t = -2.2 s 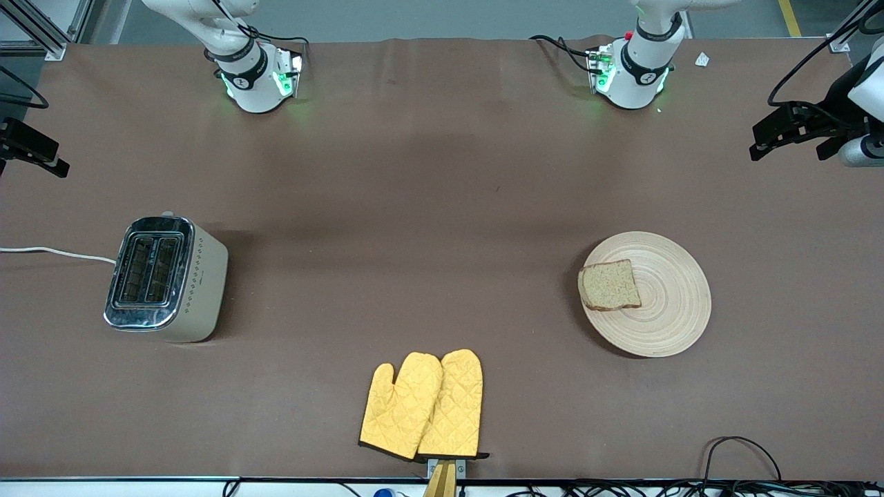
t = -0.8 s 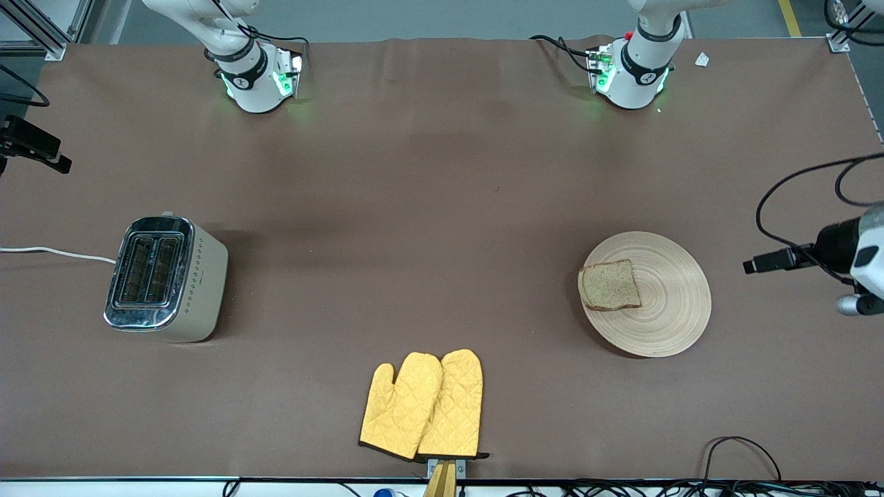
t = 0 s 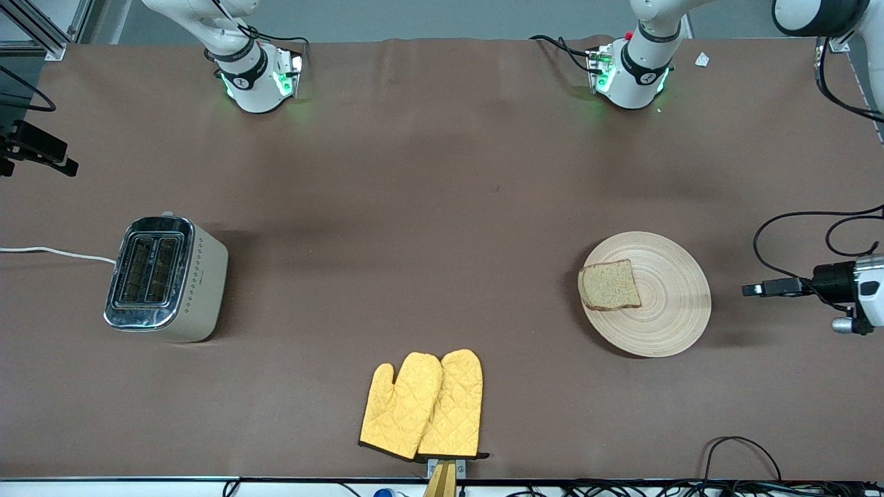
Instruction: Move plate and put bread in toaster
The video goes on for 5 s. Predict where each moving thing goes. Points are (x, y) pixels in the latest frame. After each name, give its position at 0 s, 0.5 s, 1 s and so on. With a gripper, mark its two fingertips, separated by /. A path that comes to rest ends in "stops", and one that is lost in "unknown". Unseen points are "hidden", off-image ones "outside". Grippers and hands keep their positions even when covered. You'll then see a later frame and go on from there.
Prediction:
round wooden plate: (645, 294) (645, 294) (645, 294) (645, 294) (644, 290) (608, 290) (572, 291) (530, 289) (466, 278) (412, 264) (412, 260)
slice of bread: (609, 284) (609, 284) (609, 284) (609, 284) (606, 271) (571, 270) (535, 270) (493, 268) (432, 259) (381, 246) (381, 240)
robot's left gripper: (745, 292)/(761, 293) (714, 293)/(721, 299) (709, 291)/(714, 296) (705, 289)/(707, 293) (703, 289)/(704, 291) (694, 285)/(694, 286) (666, 288)/(666, 289) (594, 289)/(595, 290) (526, 276)/(527, 277) (467, 258)/(469, 259) (468, 261)/(471, 263)
robot's right gripper: (15, 171)/(75, 171) (52, 177)/(106, 173) (122, 213)/(170, 211) (221, 232)/(265, 234) (244, 238)/(284, 245) (279, 252)/(317, 259) (295, 261)/(331, 270) (297, 263)/(332, 272) (294, 269)/(327, 279) (303, 263)/(336, 276) (315, 247)/(347, 261)

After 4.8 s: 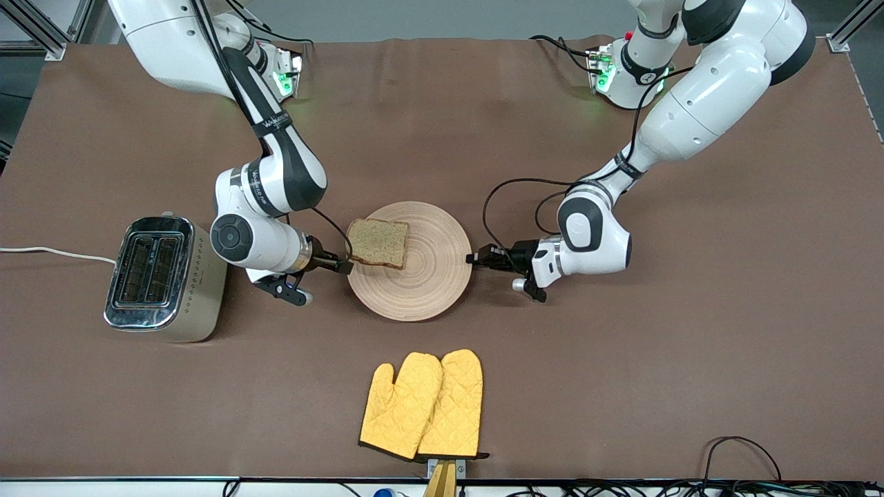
slice of bread: (377, 242) (388, 237) (388, 237) (388, 237) (388, 237) (389, 237) (389, 236) (384, 234) (328, 228) (243, 234) (169, 239)
robot's left gripper: (466, 259)/(468, 260) (495, 284)/(505, 291) (543, 310)/(562, 314) (568, 303)/(595, 300) (630, 279)/(673, 282) (707, 253)/(765, 252) (750, 214)/(815, 211) (739, 200)/(804, 198) (734, 199)/(798, 197) (730, 194)/(795, 193) (761, 175)/(824, 173)
robot's right gripper: (314, 252)/(347, 266) (322, 238)/(354, 251) (341, 224)/(374, 235) (345, 221)/(375, 231) (356, 221)/(377, 228) (360, 222)/(374, 227) (367, 226)/(369, 227) (363, 215)/(364, 215) (296, 203)/(297, 203) (217, 211)/(218, 211) (143, 219)/(144, 220)

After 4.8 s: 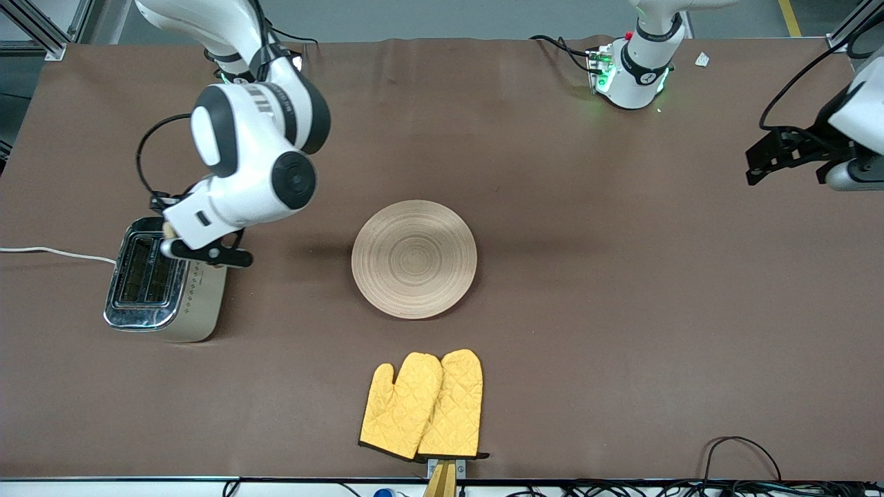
slice of bread: (181, 232) (145, 253) (144, 268) (142, 273) (142, 273) (142, 268) (142, 265) hidden hidden (153, 269) (153, 269)
robot's left gripper: (750, 180)/(815, 179) (754, 167)/(817, 167) (747, 159)/(812, 160) stops
robot's right gripper: (170, 215)/(172, 216) (100, 228)/(102, 228) (106, 246)/(108, 246) (98, 252)/(100, 252) (102, 253)/(104, 253) (107, 252)/(109, 252) (121, 253)/(122, 254) (138, 262)/(142, 262) (140, 264)/(181, 270) (111, 245)/(166, 258) (33, 207)/(87, 219)

